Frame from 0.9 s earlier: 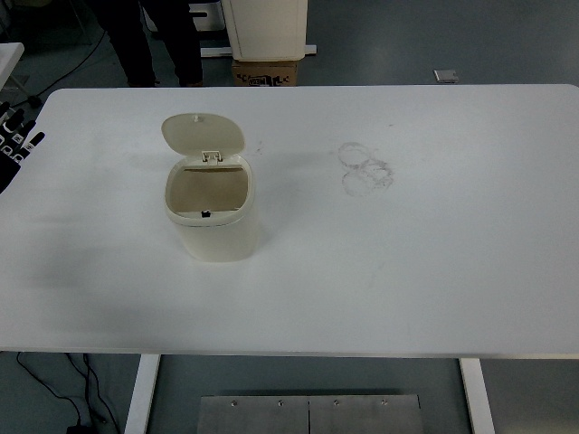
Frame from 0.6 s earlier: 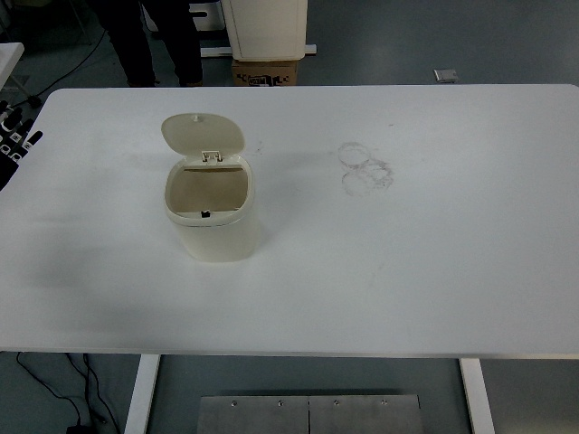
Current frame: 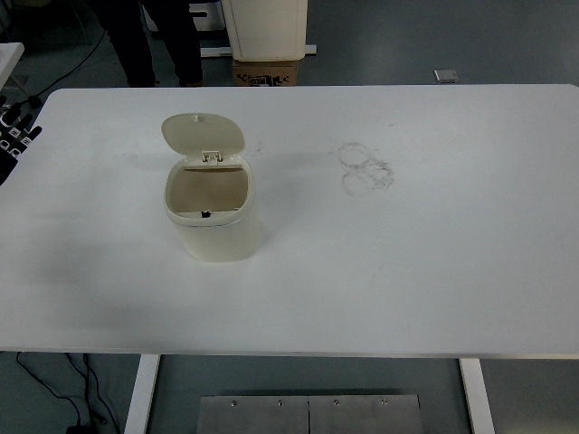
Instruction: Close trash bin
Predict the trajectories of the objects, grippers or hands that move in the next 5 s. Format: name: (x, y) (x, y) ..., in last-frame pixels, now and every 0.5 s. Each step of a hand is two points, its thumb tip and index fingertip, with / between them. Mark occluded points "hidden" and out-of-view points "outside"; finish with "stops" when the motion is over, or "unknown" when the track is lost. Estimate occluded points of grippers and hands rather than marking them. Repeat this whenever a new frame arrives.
cream trash bin lid: (203, 135) (203, 135) (203, 135) (203, 135) (203, 135) (203, 135) (203, 135) (203, 135) (203, 148) (205, 169) (207, 184)
black and white robot hand: (40, 128)/(31, 116) (41, 128)/(32, 115) (42, 121)/(37, 106) (67, 97)/(65, 81) (108, 85)/(108, 71) (149, 78)/(156, 59) (182, 103)/(183, 80) (204, 136)/(198, 106) (207, 171)/(203, 139) (209, 206)/(210, 175) (207, 230)/(208, 198)

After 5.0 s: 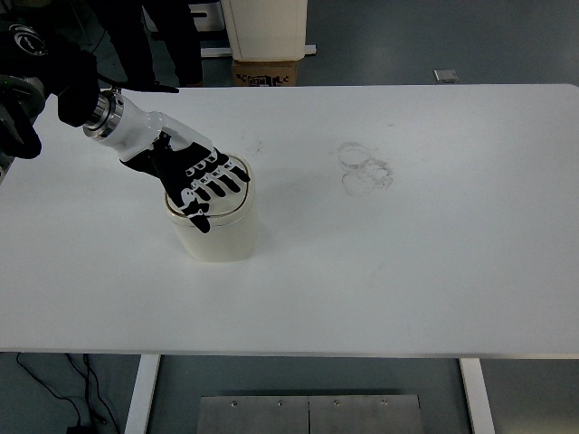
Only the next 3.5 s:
black and white robot hand: (206, 231)/(208, 199) (204, 233)/(206, 202) (204, 176)/(201, 148) (149, 111)/(147, 98) (106, 94)/(105, 83) (57, 98)/(51, 84) (40, 117)/(38, 102) (46, 136)/(36, 125)

